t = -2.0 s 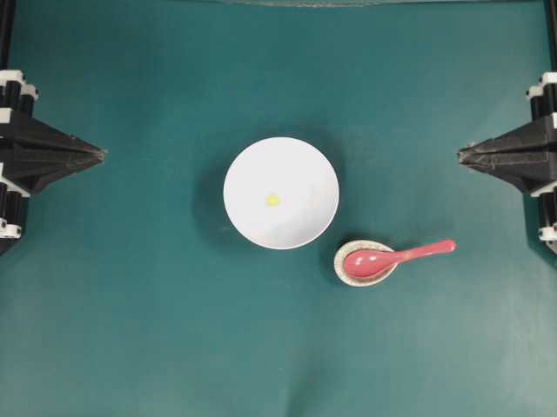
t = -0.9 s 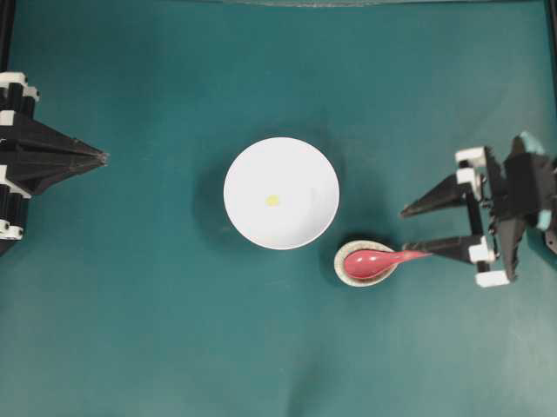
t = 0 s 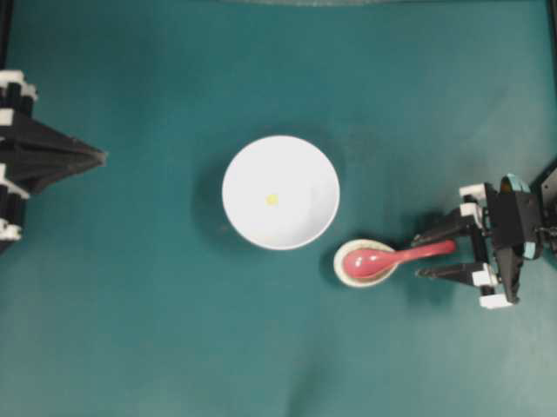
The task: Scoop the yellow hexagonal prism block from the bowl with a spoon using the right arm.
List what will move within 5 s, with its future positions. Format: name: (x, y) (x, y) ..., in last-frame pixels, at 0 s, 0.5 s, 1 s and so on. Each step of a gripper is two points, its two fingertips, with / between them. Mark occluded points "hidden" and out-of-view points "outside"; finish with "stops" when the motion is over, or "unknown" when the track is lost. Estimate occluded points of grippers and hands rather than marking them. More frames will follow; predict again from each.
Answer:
left gripper: (107, 155)/(107, 161) (108, 155)/(108, 161) (109, 156)/(109, 162) (111, 157)/(111, 164) (111, 159)/(111, 165) (113, 163)/(113, 169) stops
right gripper: (412, 241)/(416, 274) (411, 244)/(414, 270) (410, 248)/(412, 268) (410, 252)/(411, 268) (411, 245)/(412, 261) (410, 242)/(411, 268) (407, 242)/(409, 268) (405, 242)/(407, 268) (403, 243)/(405, 267) (401, 245)/(403, 266) (398, 246)/(399, 265)

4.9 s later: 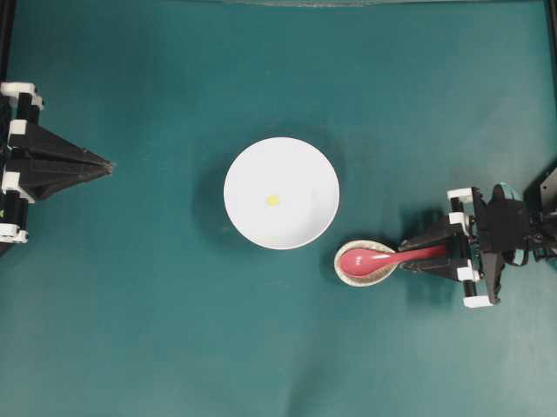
red spoon: (388, 259) (377, 248) (367, 238) (353, 214) (337, 201) (322, 190) (311, 190) (304, 190) (291, 188) (293, 186) (301, 189)
right gripper: (399, 247)/(400, 266) (390, 236)/(391, 254) (381, 226)/(382, 243) (369, 202)/(369, 218) (350, 190)/(350, 203) (332, 181)/(333, 191) (322, 182)/(323, 193) (313, 182)/(314, 192) (301, 180)/(302, 191) (303, 178)/(304, 189) (311, 181)/(312, 192)

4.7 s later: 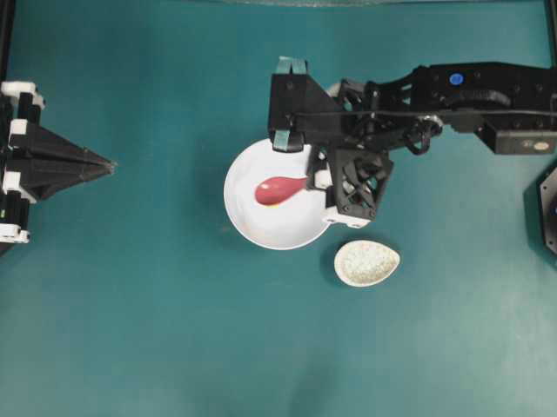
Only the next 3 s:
red spoon: (296, 186) (305, 192) (314, 197) (299, 194) (282, 191) (275, 179) (278, 162)
yellow hexagonal block: (272, 202) (273, 202) (273, 202) (257, 199) (248, 193) (249, 178) (250, 161)
right gripper: (306, 177)/(307, 189) (314, 183)/(315, 194) (322, 188)/(324, 199) (308, 187)/(309, 197) (293, 185)/(293, 195) (292, 173)/(292, 183) (301, 155)/(301, 167)

